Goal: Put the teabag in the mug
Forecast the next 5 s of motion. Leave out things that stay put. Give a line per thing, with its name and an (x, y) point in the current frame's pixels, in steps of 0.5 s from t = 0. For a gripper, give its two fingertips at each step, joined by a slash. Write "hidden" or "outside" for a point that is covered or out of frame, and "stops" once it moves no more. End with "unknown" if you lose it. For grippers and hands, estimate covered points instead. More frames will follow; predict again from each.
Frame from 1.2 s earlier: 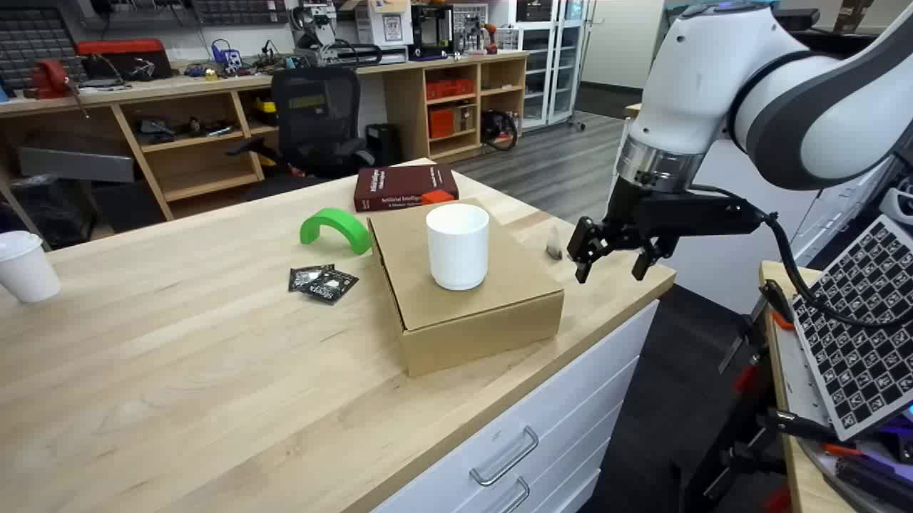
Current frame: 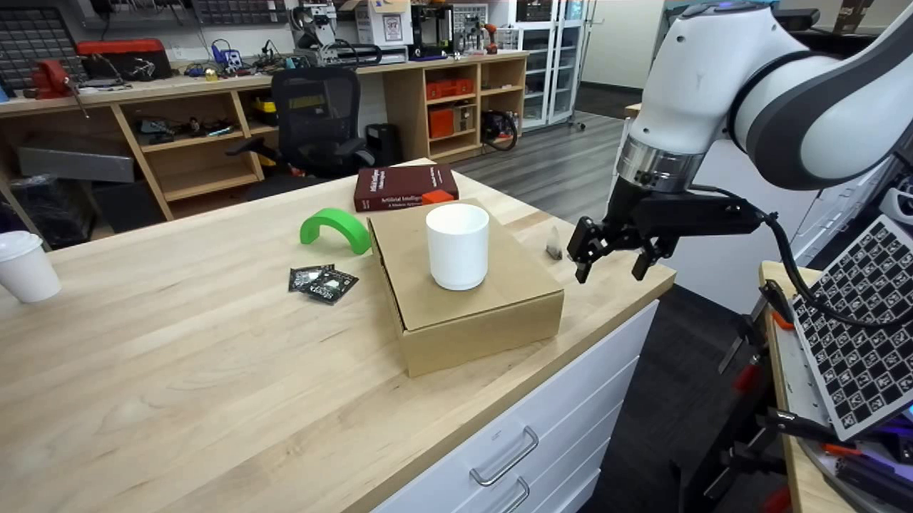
teabag with paper tag: (553, 245) (553, 245) (553, 245) (553, 245) (553, 245) (553, 245) (555, 245) (557, 246) (558, 245) (543, 232) (515, 203)
gripper: (633, 275)/(582, 278) (633, 275)/(582, 278) (633, 275)/(582, 278) (623, 266)/(572, 268) (593, 223)/(544, 220) (588, 221)/(542, 217) (584, 245)/(539, 244) (569, 250)/(546, 249) (564, 251)/(558, 251) (546, 238)/(540, 238) (519, 206)/(513, 206)

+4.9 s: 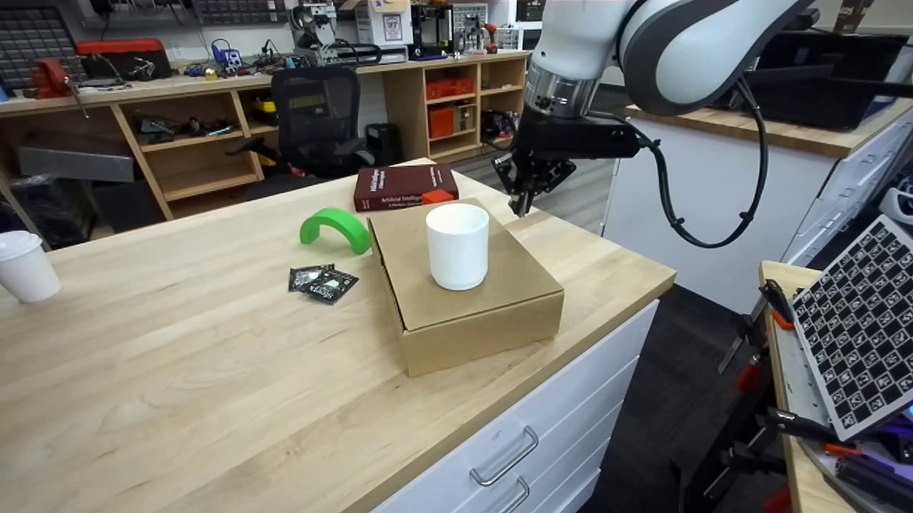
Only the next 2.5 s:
teabag with paper tag: (518, 204) (498, 194) (473, 179) (456, 174) (455, 190) (455, 219)
gripper: (522, 209)/(516, 210) (501, 199)/(496, 199) (477, 185)/(471, 184) (460, 179)/(453, 178) (458, 195)/(451, 195) (458, 222)/(449, 223)

